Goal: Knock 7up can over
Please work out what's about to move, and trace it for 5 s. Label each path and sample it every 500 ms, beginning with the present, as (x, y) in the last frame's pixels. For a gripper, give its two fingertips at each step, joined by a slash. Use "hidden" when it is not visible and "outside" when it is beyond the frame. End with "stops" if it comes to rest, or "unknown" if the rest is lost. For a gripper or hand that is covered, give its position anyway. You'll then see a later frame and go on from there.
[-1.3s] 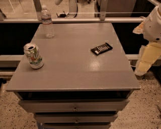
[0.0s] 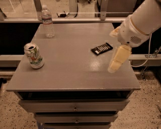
7up can: (34, 56) (34, 56) (34, 56) (34, 56) (34, 56) (34, 56) (34, 56) (34, 56) (35, 55) (43, 47) (55, 39)
robot gripper: (111, 71)/(110, 35) (97, 68)/(99, 33) (84, 65)/(87, 31) (69, 62)/(75, 31) (51, 60)/(60, 32) (36, 60)/(48, 34) (27, 64)/(40, 37) (23, 64)/(34, 42) (27, 57)/(33, 46) (36, 50)/(41, 40) (48, 41)/(52, 32)

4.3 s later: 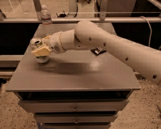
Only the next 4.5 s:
7up can: (39, 50) (51, 41) (64, 35) (67, 39) (66, 44) (63, 47) (61, 47) (61, 46) (61, 45) (61, 44)
robot gripper: (32, 53)/(38, 42) (44, 44)/(48, 35) (58, 39)/(61, 31) (62, 44)/(65, 35) (62, 49)/(64, 40) (59, 55)/(61, 41) (59, 61)/(62, 37) (64, 60)/(66, 36) (68, 59)/(69, 35) (71, 59)/(72, 34)

